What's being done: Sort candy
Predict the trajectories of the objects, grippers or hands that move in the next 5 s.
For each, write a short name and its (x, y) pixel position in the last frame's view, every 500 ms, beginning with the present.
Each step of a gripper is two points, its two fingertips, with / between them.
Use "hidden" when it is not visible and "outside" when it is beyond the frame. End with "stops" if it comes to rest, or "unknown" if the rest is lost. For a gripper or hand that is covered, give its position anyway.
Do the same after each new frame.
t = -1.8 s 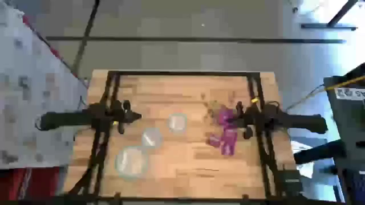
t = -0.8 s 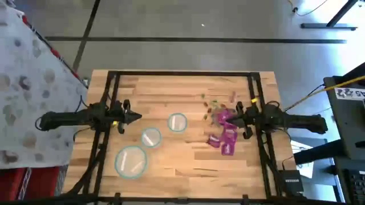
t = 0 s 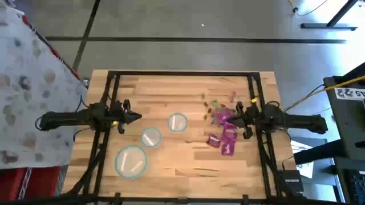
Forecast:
teal-rimmed round lid: (177, 122) (177, 122) (177, 122) (177, 122) (177, 122) (177, 122) (177, 121) (177, 121) (180, 123) (189, 132) (189, 147)
small clear plastic container: (177, 124) (177, 124) (177, 124) (177, 124) (177, 124) (177, 124) (177, 123) (177, 123) (180, 125) (189, 134) (188, 149)
small container with teal lid: (151, 137) (151, 137) (151, 137) (151, 137) (151, 137) (150, 137) (148, 135) (147, 135) (145, 134) stops
robot's left gripper: (142, 117)/(142, 117) (142, 117)/(142, 117) (142, 117)/(142, 117) (141, 112)/(141, 112) (163, 126)/(162, 131) (180, 131)/(178, 140) (180, 125)/(179, 133) (179, 126)/(178, 132) (181, 132)/(181, 133) (191, 147)/(190, 148) (188, 162)/(187, 163)

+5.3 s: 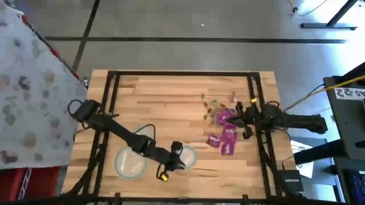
teal-rimmed round lid: (186, 156) (185, 160) (185, 160) (186, 156) (188, 152) (188, 150) (189, 150) (190, 149) (191, 149) (190, 147) (190, 143)
small clear plastic container: (186, 158) (184, 162) (184, 162) (186, 158) (188, 154) (188, 152) (189, 151) (190, 151) (191, 150) (190, 148) (190, 145)
robot's left gripper: (185, 167)/(184, 169) (187, 161)/(184, 168) (185, 162)/(183, 167) (184, 157)/(182, 161) (186, 152)/(185, 156) (190, 148)/(189, 152) (192, 149)/(190, 153) (192, 148)/(191, 152) (192, 147)/(191, 152) (192, 144)/(192, 148) (193, 143)/(193, 147)
robot's right gripper: (226, 121)/(226, 121) (226, 121)/(226, 121) (229, 123)/(229, 123) (216, 144)/(216, 144) (204, 162)/(204, 161) (199, 159)/(197, 153) (200, 162)/(197, 156) (204, 168)/(200, 162) (199, 161)/(196, 155) (204, 170)/(199, 165) (201, 156)/(199, 150)

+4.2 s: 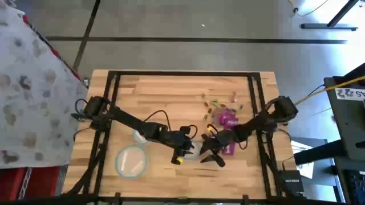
teal-rimmed round lid: (191, 149) (190, 146) (189, 142) (188, 138) (189, 139) (189, 140) (190, 140) (190, 140) stops
small clear plastic container: (191, 150) (190, 147) (189, 143) (188, 140) (189, 140) (189, 141) (190, 141) (190, 141) stops
robot's left gripper: (192, 146)/(191, 151) (192, 144)/(192, 148) (194, 141)/(194, 146) (192, 134)/(192, 139) (186, 137)/(186, 141) (188, 139)/(188, 143) (189, 141)/(189, 145) (188, 139)/(189, 143) stops
robot's right gripper: (200, 163)/(197, 157) (204, 168)/(200, 163) (202, 139)/(203, 132) (210, 154)/(208, 148) (198, 148)/(198, 141) (202, 155)/(201, 148) (193, 157)/(192, 151) (193, 163)/(191, 156) (197, 148)/(197, 142) (207, 140)/(209, 134) (194, 154)/(195, 148)

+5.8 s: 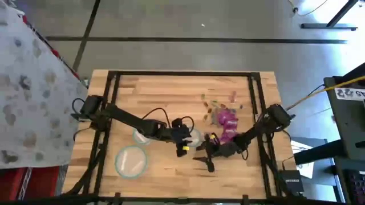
teal-rimmed round lid: (192, 137) (190, 137) (191, 137) (191, 137) (191, 137) (191, 137) (190, 137) (190, 137) (188, 132) (187, 115) (184, 104)
robot's left gripper: (189, 138)/(190, 142) (190, 140)/(191, 144) (191, 139)/(192, 143) (189, 138)/(190, 142) (190, 139)/(191, 143) (191, 139)/(192, 143) (191, 141)/(192, 145) (191, 135)/(192, 140) (187, 126)/(188, 130) (170, 122)/(172, 126) (159, 124)/(162, 128)
robot's right gripper: (192, 158)/(192, 151) (197, 139)/(199, 133) (200, 151)/(200, 145) (192, 153)/(192, 147) (194, 165)/(191, 158) (192, 161)/(190, 155) (190, 150)/(189, 145) (190, 148)/(190, 147) (186, 145)/(186, 145) (183, 119)/(183, 119) (180, 106)/(181, 103)

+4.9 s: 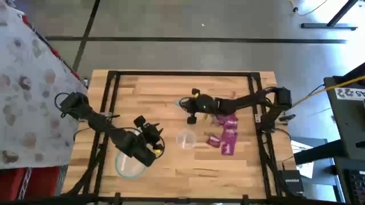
olive green wrapped candy: (205, 117) hidden hidden hidden (193, 126) (186, 138) (182, 145) stops
robot's right gripper: (180, 106)/(180, 105) (190, 111)/(189, 102) (205, 121)/(203, 116) (205, 119)/(205, 119) (193, 128)/(193, 128) (187, 136)/(186, 134) (194, 129)/(193, 121) (206, 112)/(207, 106) (207, 114)/(209, 109) (208, 112)/(208, 111) (203, 107)/(203, 107)

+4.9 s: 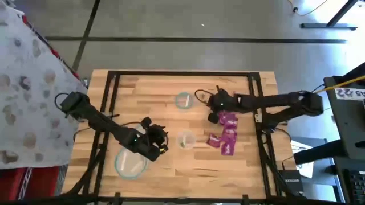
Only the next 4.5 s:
brown wrapped candy: hidden (190, 128) (189, 133) (187, 139) stops
green wrapped candy: (203, 96) (203, 96) (203, 96) (203, 96) hidden hidden hidden hidden hidden (196, 134)
robot's right gripper: (207, 106)/(207, 106) (190, 128)/(190, 128) (185, 140)/(184, 139) (190, 132)/(190, 124) (202, 106)/(204, 98) (203, 101)/(207, 96) (202, 105)/(206, 101) (204, 107)/(205, 105) (201, 108)/(201, 107) (193, 124)/(193, 124)

